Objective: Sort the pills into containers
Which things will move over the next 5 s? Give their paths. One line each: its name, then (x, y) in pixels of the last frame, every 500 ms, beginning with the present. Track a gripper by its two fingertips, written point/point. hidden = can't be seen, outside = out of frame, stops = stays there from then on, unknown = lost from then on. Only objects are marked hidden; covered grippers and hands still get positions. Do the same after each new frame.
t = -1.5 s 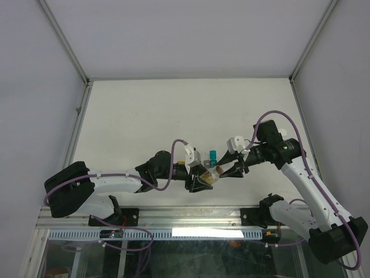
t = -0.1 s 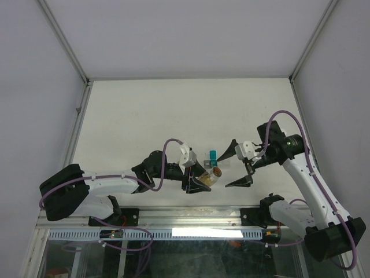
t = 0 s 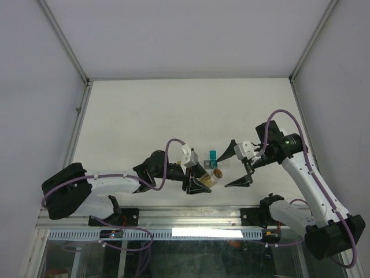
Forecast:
clear pill bottle with yellow pills: (211, 178) (212, 178) (214, 178) (214, 169) (215, 163) (215, 175) (214, 178) (214, 178) (214, 177) (211, 164) (210, 170)
robot's left gripper: (212, 179)/(212, 190) (214, 181)/(214, 191) (215, 181)/(214, 191) (213, 170)/(216, 180) (216, 157)/(222, 167) (215, 176)/(215, 187) (216, 180)/(215, 190) (216, 180)/(215, 190) (216, 179)/(215, 189) (207, 161)/(214, 170) (206, 162)/(212, 171)
robot's right gripper: (224, 186)/(216, 162) (222, 185)/(215, 168) (220, 181)/(216, 171) (217, 171)/(216, 162) (220, 153)/(223, 136) (226, 188)/(218, 163) (223, 186)/(215, 168) (220, 184)/(215, 169) (219, 180)/(215, 170) (213, 163)/(213, 155) (223, 164)/(225, 143)

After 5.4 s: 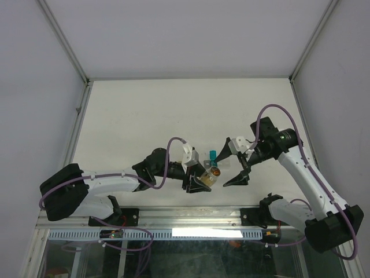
clear pill bottle with yellow pills: (210, 177) (210, 178) (211, 179) (218, 159) (221, 166) (221, 174) (220, 177) (220, 177) (222, 164) (219, 166) (218, 176)
robot's left gripper: (212, 178)/(211, 188) (212, 182)/(211, 192) (213, 181)/(212, 191) (216, 158)/(222, 166) (219, 162)/(225, 171) (221, 178)/(221, 188) (221, 179)/(221, 189) (221, 178)/(221, 189) (219, 161)/(224, 171) (219, 160)/(223, 170) (219, 178)/(220, 189)
robot's right gripper: (223, 185)/(214, 162) (219, 182)/(212, 167) (215, 181)/(211, 171) (218, 156)/(221, 149) (229, 153)/(235, 132) (228, 183)/(220, 161) (223, 181)/(219, 167) (223, 179)/(221, 169) (220, 161)/(222, 153) (228, 159)/(231, 136) (227, 182)/(220, 161)

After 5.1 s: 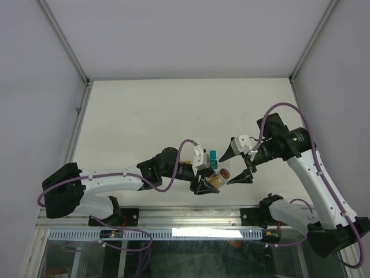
clear pill bottle with yellow pills: (219, 178) (217, 176) (215, 170) (215, 169) (218, 165) (237, 148) (256, 131) (272, 117) hidden hidden (272, 117)
robot's left gripper: (220, 179)/(220, 190) (219, 178)/(219, 189) (217, 171)/(219, 181) (216, 170)/(219, 180) (213, 160)/(218, 182) (194, 154)/(204, 173) (188, 154)/(198, 173) (188, 157)/(197, 176) (189, 162)/(194, 182) (191, 159)/(196, 175) (193, 159)/(196, 174)
robot's right gripper: (226, 183)/(219, 162) (222, 175)/(220, 169) (219, 169)/(218, 161) (219, 169)/(218, 160) (223, 162)/(223, 154) (253, 127)/(259, 123) (271, 110)/(278, 108) (269, 113)/(283, 108) (228, 144)/(233, 131) (225, 142)/(228, 137) (224, 144)/(227, 141)

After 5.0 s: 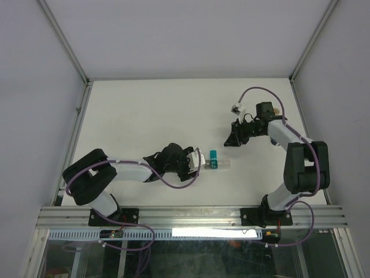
robot's left gripper: (193, 160)/(196, 174) (196, 162)/(198, 172) (197, 164)/(198, 172) stops
robot's right gripper: (224, 144)/(227, 142) (223, 148)/(224, 146) (220, 150)/(221, 149) (216, 153)/(216, 153) (216, 154)/(216, 154) (217, 164)/(217, 164) (215, 161)/(215, 160) (216, 163)/(216, 163) stops

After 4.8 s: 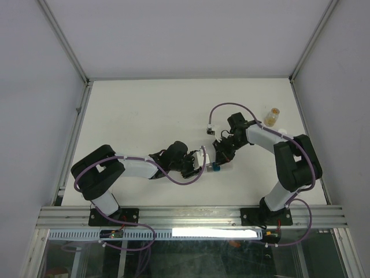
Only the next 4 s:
robot's left gripper: (198, 166)/(200, 173) (198, 160)/(203, 176) (192, 147)/(199, 168) (179, 129)/(186, 152) (166, 119)/(175, 142) (166, 116)/(178, 138) (174, 116)/(187, 138) (178, 113)/(191, 134) (178, 111)/(191, 132)
robot's right gripper: (216, 165)/(216, 165) (217, 158)/(217, 158) (231, 145)/(233, 140) (240, 128)/(256, 104) (249, 113)/(269, 92) (255, 88)/(278, 74) (258, 89)/(282, 75) (255, 94)/(277, 79) (251, 95)/(273, 80)

